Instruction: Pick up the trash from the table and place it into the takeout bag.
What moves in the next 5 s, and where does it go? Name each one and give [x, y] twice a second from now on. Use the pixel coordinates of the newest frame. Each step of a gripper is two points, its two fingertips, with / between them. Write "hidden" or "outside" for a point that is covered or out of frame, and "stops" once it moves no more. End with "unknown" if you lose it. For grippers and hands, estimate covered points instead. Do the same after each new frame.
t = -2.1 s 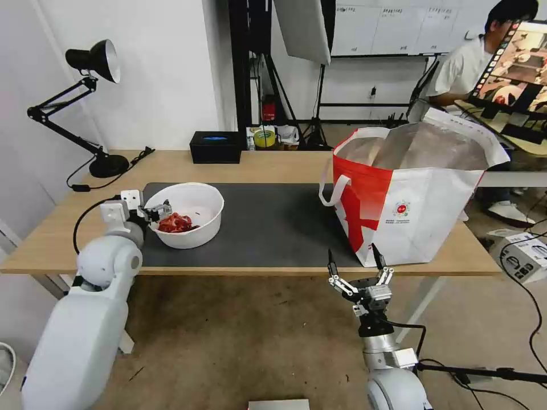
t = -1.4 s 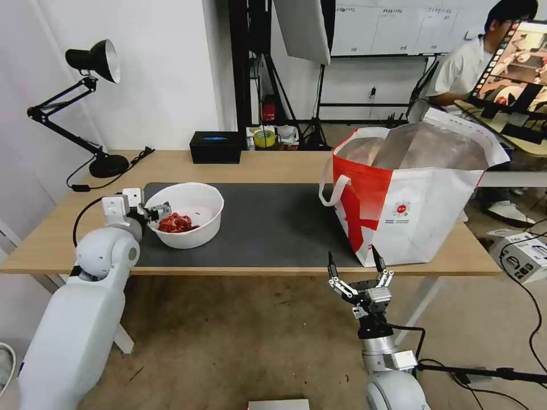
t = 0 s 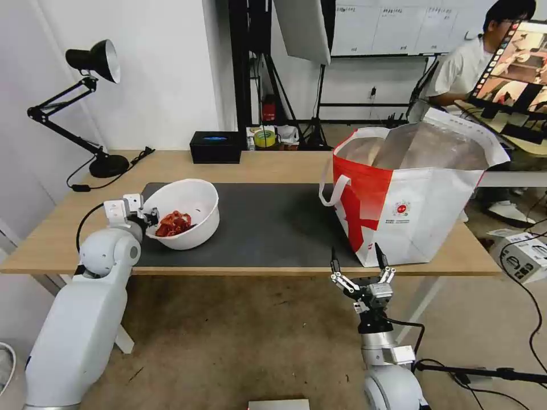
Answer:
white plastic bowl of crayfish shells: [180, 214] [181, 213] [181, 211] [189, 196] [198, 180] [215, 162] [244, 139] [276, 120] [312, 105] [347, 93] [374, 99]
robot's left gripper: [145, 209]/[156, 208] [150, 207]/[150, 207] [149, 202]/[149, 202] [152, 186]/[152, 186] [156, 164]/[156, 164] [175, 145]/[176, 145] [202, 121]/[202, 121] [235, 100]/[235, 100] [268, 74]/[269, 74] [307, 65]/[307, 65] [334, 73]/[334, 73]
robot's right gripper: [375, 245]/[334, 249] [377, 245]/[336, 248] [378, 243]/[336, 247] [379, 244]/[337, 247] [379, 244]/[337, 248] [380, 245]/[337, 248] [383, 246]/[340, 249] [393, 245]/[350, 248] [398, 246]/[354, 247] [405, 245]/[359, 246] [403, 244]/[359, 245]

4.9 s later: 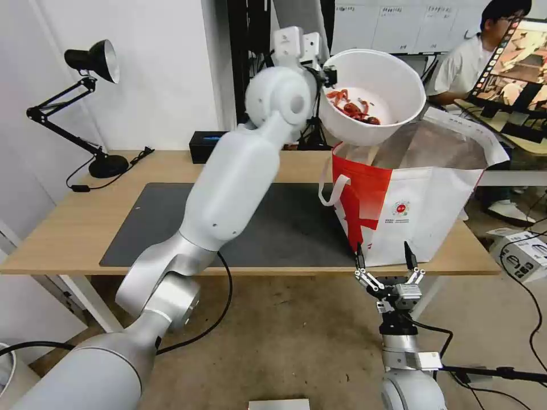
white plastic bowl of crayfish shells: [372, 97] [382, 109] [390, 123] [391, 133] [388, 141] [381, 155] [374, 169] [369, 177] stops
robot's left gripper: [331, 70]/[331, 70] [344, 88]/[344, 88] [353, 93]/[353, 93] [353, 105]/[353, 105] [356, 110]/[356, 110] [348, 112]/[367, 112] [339, 109]/[381, 108] [306, 94]/[348, 93] [250, 97]/[290, 95] [199, 130]/[237, 129] [164, 163]/[201, 160]
robot's right gripper: [404, 244]/[359, 245] [402, 246]/[357, 246] [403, 246]/[358, 246] [403, 246]/[359, 246] [404, 247]/[360, 245] [405, 247]/[361, 246] [405, 246]/[361, 245] [408, 241]/[363, 241] [405, 239]/[361, 240] [397, 235]/[353, 237] [393, 237]/[350, 240]

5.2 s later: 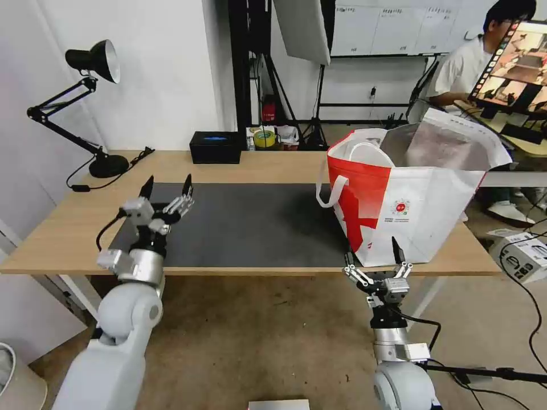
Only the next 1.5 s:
robot's left gripper: [157, 169]/[195, 167] [145, 213]/[185, 211] [134, 225]/[176, 222] [137, 223]/[178, 221]

